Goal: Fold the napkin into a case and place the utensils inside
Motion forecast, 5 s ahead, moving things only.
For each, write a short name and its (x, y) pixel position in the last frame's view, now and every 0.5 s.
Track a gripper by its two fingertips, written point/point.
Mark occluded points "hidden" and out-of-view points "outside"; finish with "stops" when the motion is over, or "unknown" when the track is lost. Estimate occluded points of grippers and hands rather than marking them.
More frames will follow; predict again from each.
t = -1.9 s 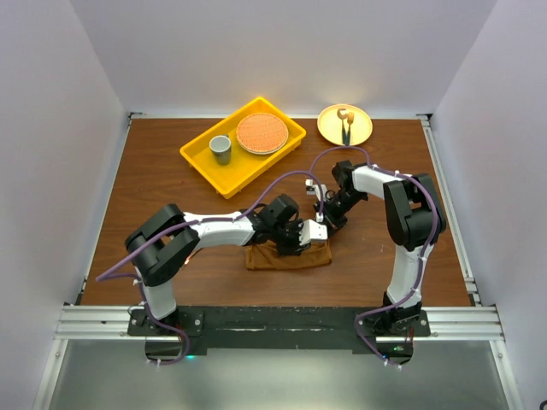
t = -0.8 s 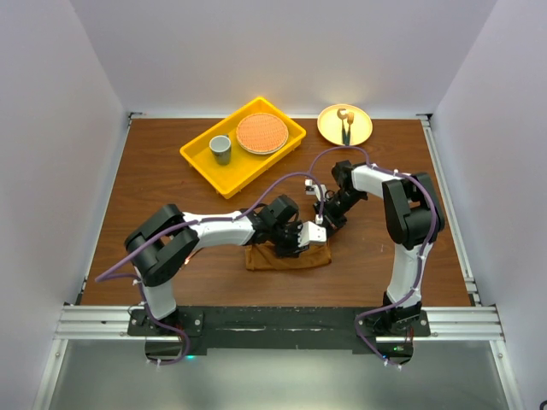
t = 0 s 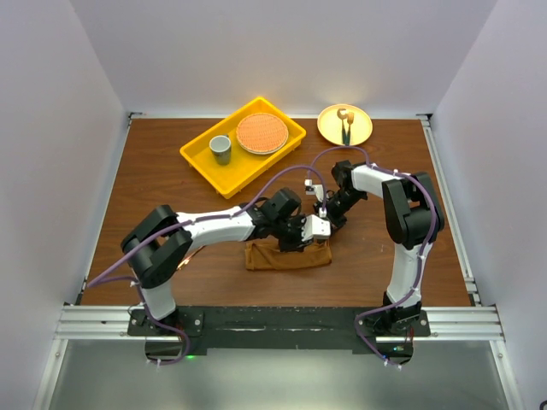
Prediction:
brown cloth napkin: (288, 255) (288, 255) (288, 254) (287, 250) (287, 249) (287, 249) (286, 246) (284, 243) stops
robot's left gripper: (303, 244)/(303, 250) (299, 252)/(299, 254) (298, 248)/(298, 248) (293, 248)/(293, 248) (293, 247)/(293, 247) (293, 247)/(293, 247) (292, 243)/(292, 243) (281, 225)/(284, 232) (283, 234)/(285, 236) (277, 223)/(281, 226) (299, 221)/(302, 235)
robot's right gripper: (320, 242)/(320, 242) (320, 242)/(320, 242) (320, 242)/(320, 242) (319, 242)/(319, 242) (317, 223)/(319, 221) (315, 238)/(316, 238) (312, 241)/(312, 241) stops

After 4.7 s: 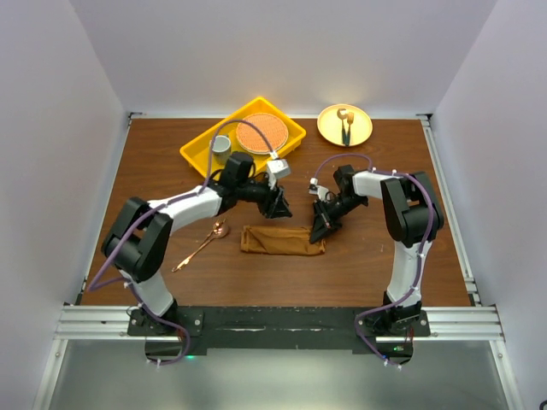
robot's left gripper: (288, 206)/(292, 215) (300, 224)/(303, 239) (302, 231)/(302, 239) (302, 228)/(303, 240) (310, 223)/(311, 237) (315, 229)/(316, 236) (315, 231)/(316, 237) (314, 228)/(316, 242) (312, 228)/(314, 242) stops
robot's right gripper: (311, 242)/(311, 242) (310, 241)/(310, 241) (307, 233)/(307, 233) (308, 223)/(309, 223) (314, 216)/(318, 216) (318, 217)/(321, 217) (319, 217)/(322, 217) (317, 220)/(324, 220) (315, 227)/(322, 227) (314, 229)/(321, 229) (316, 230)/(316, 230)

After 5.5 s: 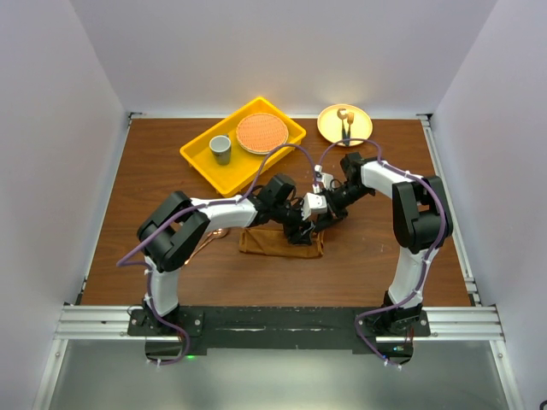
robot's left gripper: (309, 228)/(312, 243) (310, 234)/(311, 241) (306, 233)/(309, 246) (309, 234)/(310, 240) (308, 239)/(308, 239) (305, 246)/(305, 246) (304, 248)/(304, 248) (302, 255)/(302, 255) (297, 257)/(297, 257) stops
robot's right gripper: (315, 231)/(315, 231) (314, 232)/(314, 232) (313, 231)/(313, 231) (313, 232)/(313, 232) (312, 231)/(314, 231) (314, 234)/(318, 235) (315, 238)/(316, 238) (315, 238)/(316, 238) (313, 229)/(314, 228) (309, 238)/(312, 236) (308, 240)/(312, 236)

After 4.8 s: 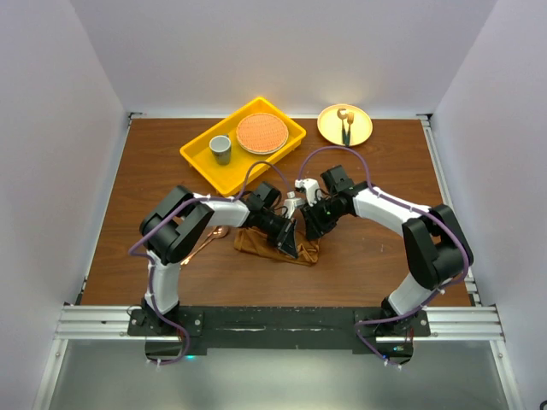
robot's left gripper: (297, 256)/(297, 256) (297, 256)/(297, 256) (297, 256)/(297, 256) (297, 255)/(297, 255) (301, 246)/(301, 246) (300, 247)/(300, 247) (300, 245)/(300, 245) (303, 240)/(303, 240) (301, 240)/(301, 240) (302, 238)/(302, 238) (303, 234)/(303, 233)

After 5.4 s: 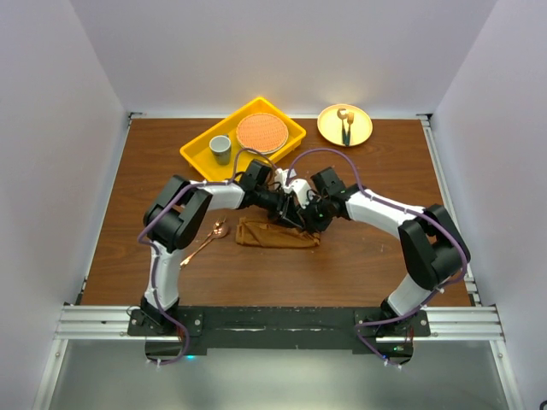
robot's left gripper: (299, 228)/(303, 226) (283, 216)/(289, 213) (260, 195)/(268, 206) (290, 239)/(290, 239) (308, 238)/(308, 238) (311, 237)/(311, 237) (310, 238)/(310, 238) (309, 239)/(309, 239) (309, 236)/(309, 236) stops

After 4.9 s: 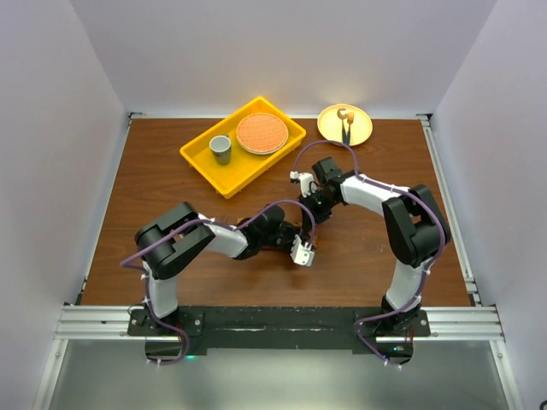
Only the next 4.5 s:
brown cloth napkin: (277, 235) (275, 235) (274, 233) (276, 230) (277, 229) (281, 231) (285, 232) stops
robot's left gripper: (308, 234)/(308, 234) (304, 229)/(304, 229) (294, 235)/(294, 235) (297, 233)/(297, 233) (283, 208)/(283, 213) (268, 203)/(269, 213) (275, 208)/(277, 221) (281, 215)/(283, 227) (282, 222)/(282, 223) (284, 218)/(284, 218)
robot's right gripper: (304, 230)/(304, 230) (303, 230)/(303, 230) (305, 231)/(305, 231) (304, 232)/(304, 232) (305, 235)/(305, 235) (312, 231)/(312, 231) (315, 230)/(315, 230) (316, 228)/(316, 228) (317, 231)/(318, 229) (316, 234)/(319, 228)

